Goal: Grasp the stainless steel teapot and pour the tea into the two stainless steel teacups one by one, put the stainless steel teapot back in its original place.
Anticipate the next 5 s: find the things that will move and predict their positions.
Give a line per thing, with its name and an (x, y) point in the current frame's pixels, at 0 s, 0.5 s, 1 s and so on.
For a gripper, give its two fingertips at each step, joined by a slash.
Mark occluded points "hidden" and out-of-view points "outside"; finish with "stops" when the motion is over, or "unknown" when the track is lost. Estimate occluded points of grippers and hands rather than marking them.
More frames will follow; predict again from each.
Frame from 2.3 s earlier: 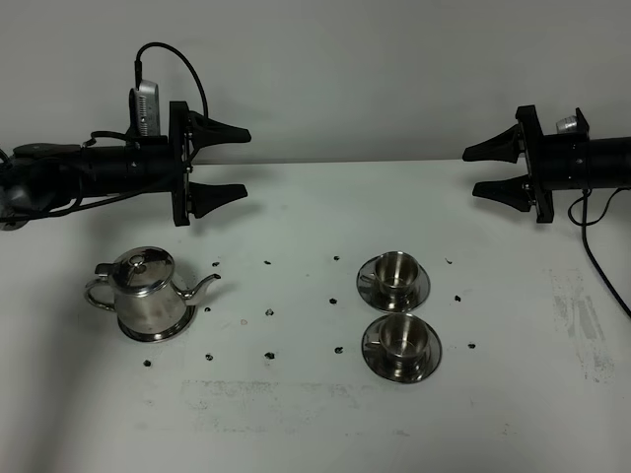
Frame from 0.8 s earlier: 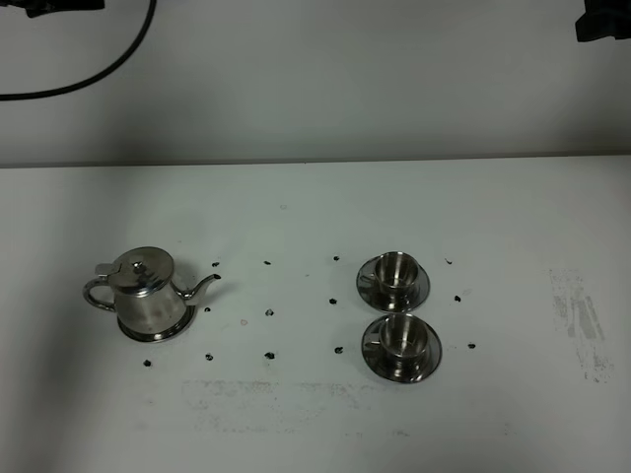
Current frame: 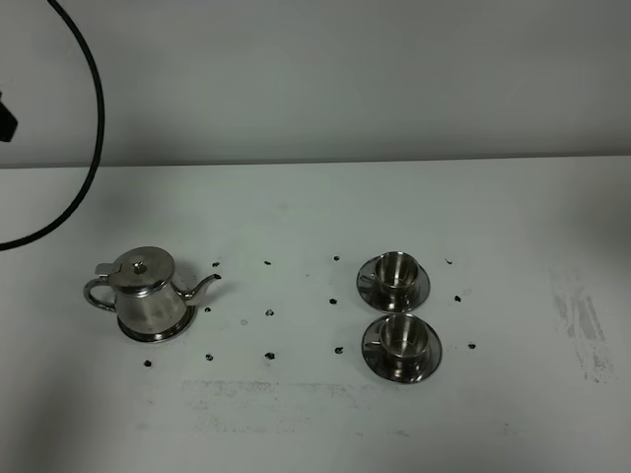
left gripper: outside outside (33, 184)/(24, 205) (83, 229)/(58, 238) (95, 259)/(71, 263) (97, 270)/(78, 275) (100, 281)/(84, 287) (102, 288)/(88, 294) outside (7, 235)/(0, 272) (25, 278)/(17, 308)

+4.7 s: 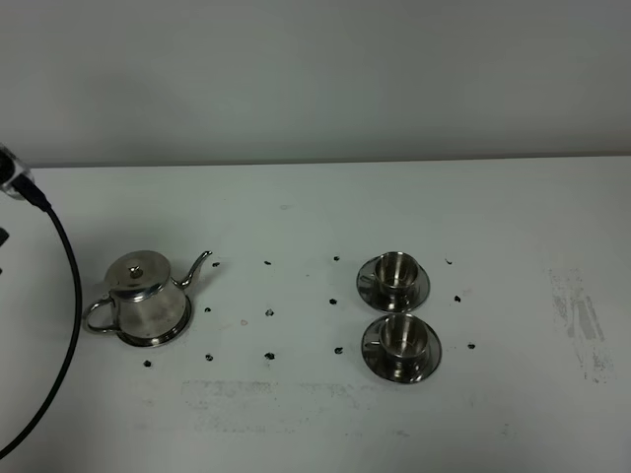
left gripper: (7, 235)/(0, 272) (32, 282)/(25, 311) (45, 288)/(40, 316) (54, 289)/(48, 317) (80, 295)/(73, 322) (107, 305)/(98, 333) (115, 316)/(101, 345) (108, 333)/(87, 359) (76, 271)/(52, 311) (96, 230)/(88, 263) (125, 225)/(133, 245)

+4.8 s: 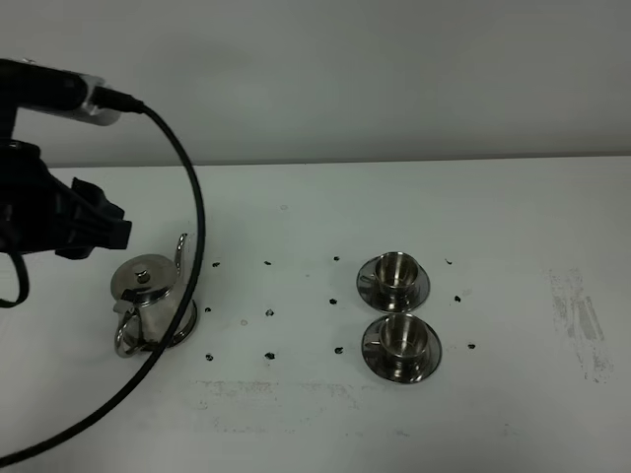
left gripper: (122, 213)/(128, 236) (131, 250)/(144, 266) (129, 276)/(146, 287) (132, 313)/(155, 301) (133, 318)/(160, 303) (135, 324)/(165, 305) (136, 330)/(170, 307) stops

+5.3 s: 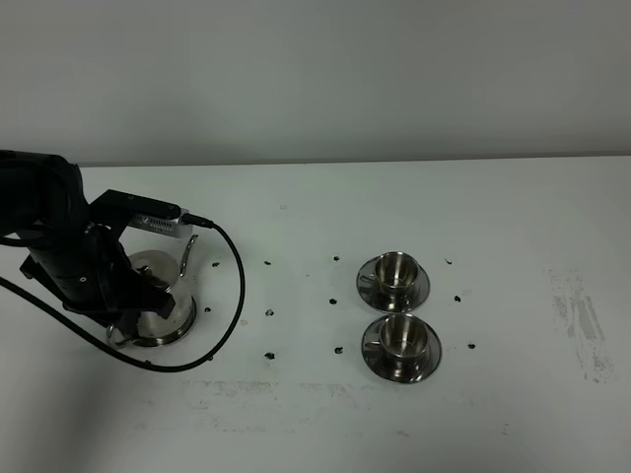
stainless steel teapot: (155, 295) (159, 281) (189, 250) (229, 240) (284, 253) (299, 254) (308, 260) (318, 266) (322, 266) (326, 263) (330, 260)
left gripper: (126, 331)/(169, 309) (129, 314)/(165, 304) (146, 281)/(177, 283) (182, 263)/(195, 277) (240, 264)/(221, 291) (256, 253)/(223, 276) (267, 248)/(225, 270) (283, 249)/(240, 274) (289, 249)/(246, 273) (294, 247)/(252, 272) (300, 244)/(257, 270)

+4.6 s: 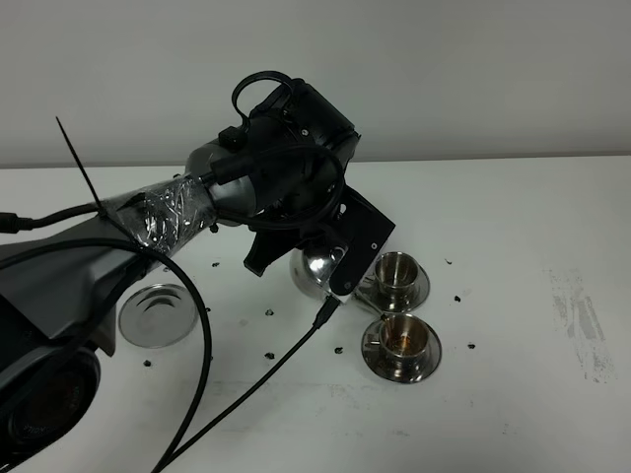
stainless steel teapot: (327, 262) (332, 259) (339, 260) (339, 258) (337, 259) (336, 258) (337, 253) (340, 249) (345, 248) (349, 249) (338, 253)
left gripper: (296, 246)/(253, 272) (301, 243)/(259, 270) (309, 243)/(267, 270) (310, 241)/(268, 268) (308, 242)/(266, 269) (308, 241)/(265, 268) (310, 235)/(266, 263) (313, 231)/(268, 258) (318, 229)/(274, 256) (322, 231)/(278, 259) (310, 237)/(266, 265)

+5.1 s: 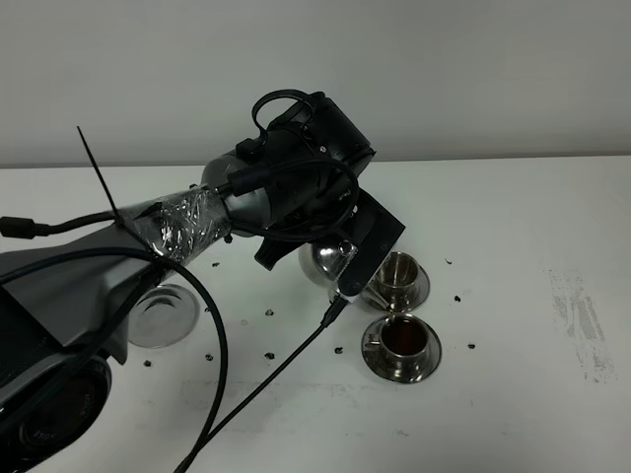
stainless steel teapot: (335, 254) (345, 263) (344, 248) (321, 323) (311, 372) (311, 346) (312, 319) (300, 246) (307, 222) (302, 231) (308, 227)
left gripper: (306, 238)/(263, 266) (312, 247)/(269, 277) (304, 236)/(258, 271) (269, 326)/(229, 367) (262, 382)/(231, 417) (263, 355)/(232, 392) (264, 328)/(232, 367) (256, 255)/(231, 289) (269, 227)/(249, 255) (266, 230)/(239, 258) (274, 224)/(244, 254)

